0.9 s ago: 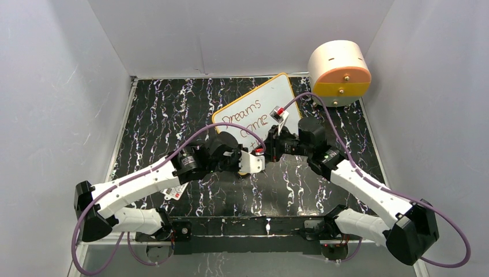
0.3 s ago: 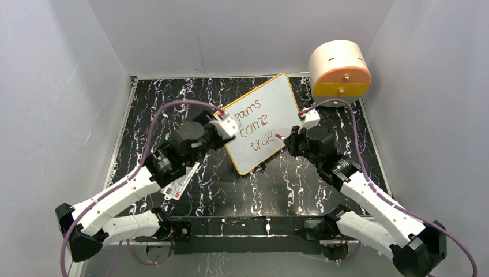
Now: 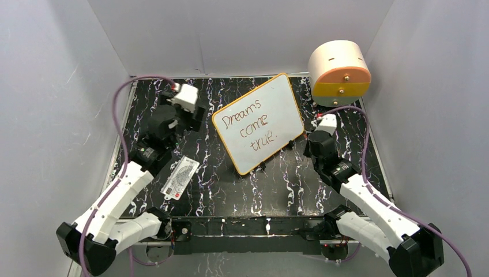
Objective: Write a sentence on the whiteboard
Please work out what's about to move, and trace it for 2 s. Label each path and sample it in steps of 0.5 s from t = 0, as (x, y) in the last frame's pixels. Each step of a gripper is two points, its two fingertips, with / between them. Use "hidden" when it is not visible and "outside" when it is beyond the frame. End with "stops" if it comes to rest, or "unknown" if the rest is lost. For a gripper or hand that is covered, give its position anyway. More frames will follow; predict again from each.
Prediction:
red-capped marker: (312, 144) hidden (320, 171) stops
robot's left gripper: (177, 102)/(198, 109) (152, 121)/(175, 118) (152, 137)/(175, 134) (139, 145)/(162, 140) (130, 152)/(153, 147)
robot's right gripper: (309, 141)/(310, 141) (324, 158)/(325, 159) (320, 159)/(330, 166) (340, 138)/(361, 149) (347, 145)/(371, 153)

